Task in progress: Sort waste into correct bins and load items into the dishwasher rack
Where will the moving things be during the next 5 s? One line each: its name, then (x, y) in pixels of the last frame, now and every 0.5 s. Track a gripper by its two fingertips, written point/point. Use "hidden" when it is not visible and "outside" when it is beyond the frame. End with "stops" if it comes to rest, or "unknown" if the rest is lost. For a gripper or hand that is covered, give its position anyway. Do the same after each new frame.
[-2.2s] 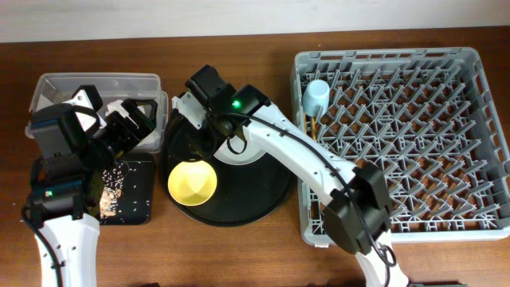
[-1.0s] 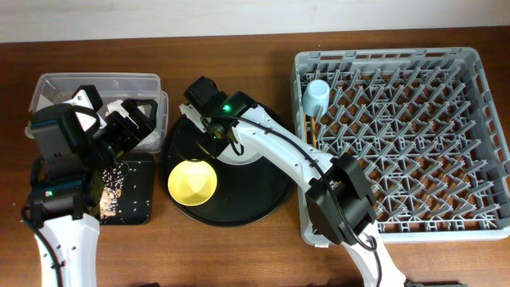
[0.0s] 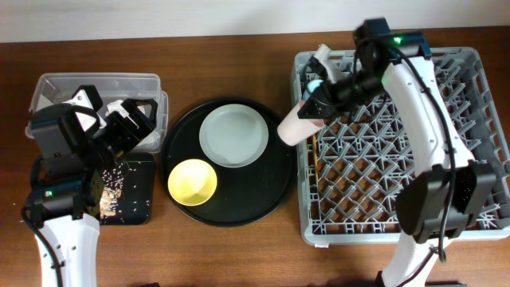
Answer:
pale pink cup: (299, 124) (311, 118) (318, 120) (320, 126) (323, 131) (324, 133) (324, 133) (324, 133) hidden hidden (324, 132)
yellow bowl: (192, 182) (192, 182) (192, 182) (192, 182) (192, 182) (192, 182) (193, 182) (202, 182) (251, 155) (300, 145) (326, 159)
right gripper: (301, 115)/(309, 104) (317, 125)/(323, 113) (326, 140)/(332, 124) (281, 160)/(293, 158) (236, 181)/(255, 191) (200, 195)/(220, 193) (189, 198)/(205, 187) (195, 196)/(206, 188) (245, 171)/(252, 163) (300, 155)/(305, 149) (332, 158)/(335, 154)

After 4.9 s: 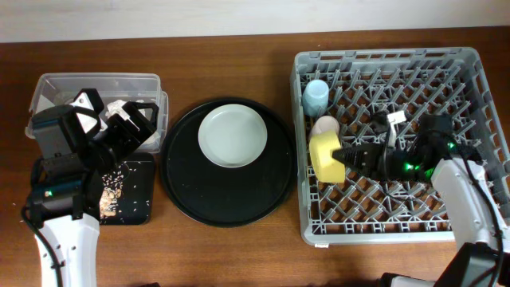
yellow bowl: (327, 156) (322, 171) (324, 156) (320, 159) (323, 159) (328, 160) (331, 161) stops
right gripper: (333, 155)/(336, 151) (328, 170)/(331, 166) (330, 157)/(333, 153) (326, 159)/(329, 156) (325, 161)/(329, 157) (321, 154)/(325, 147) (313, 140)/(317, 130) (297, 133)/(301, 121) (257, 146)/(263, 137) (257, 143)/(261, 139) (258, 140)/(262, 136)

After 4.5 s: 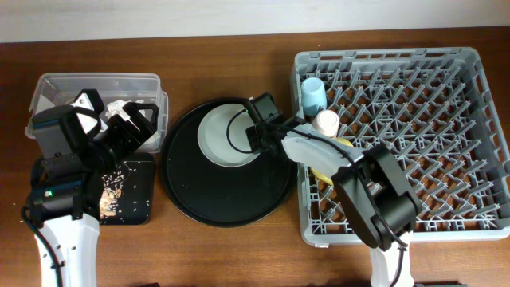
light grey plate: (231, 136) (229, 139) (245, 138) (288, 129) hidden hidden hidden hidden hidden (361, 102) (361, 102)
right gripper: (257, 143)/(261, 139) (258, 140)/(262, 136) (275, 138)/(280, 135) (317, 141)/(322, 137) (361, 122)/(366, 118) (365, 115)/(371, 112) (360, 114)/(366, 111) (353, 114)/(358, 108) (339, 115)/(342, 98) (330, 117)/(330, 90) (346, 125)/(357, 102)

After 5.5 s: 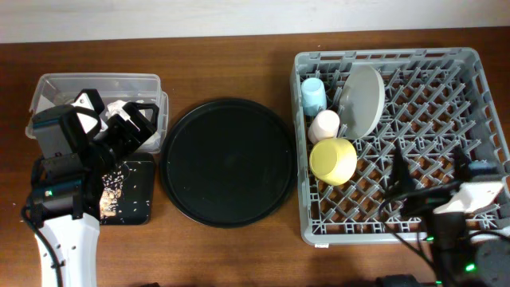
left gripper: (94, 91)/(156, 107) (94, 91)/(156, 107) (94, 91)/(156, 107) (94, 91)/(156, 107) (94, 92)/(157, 108) (97, 105)/(158, 121) (98, 158)/(155, 167) (119, 168)/(156, 167) (130, 179)/(166, 178) (122, 186)/(166, 183) (115, 187)/(165, 185)
right gripper: (397, 148)/(459, 148) (366, 165)/(418, 158) (357, 171)/(405, 164) (353, 174)/(400, 167) (350, 177)/(395, 170) stops

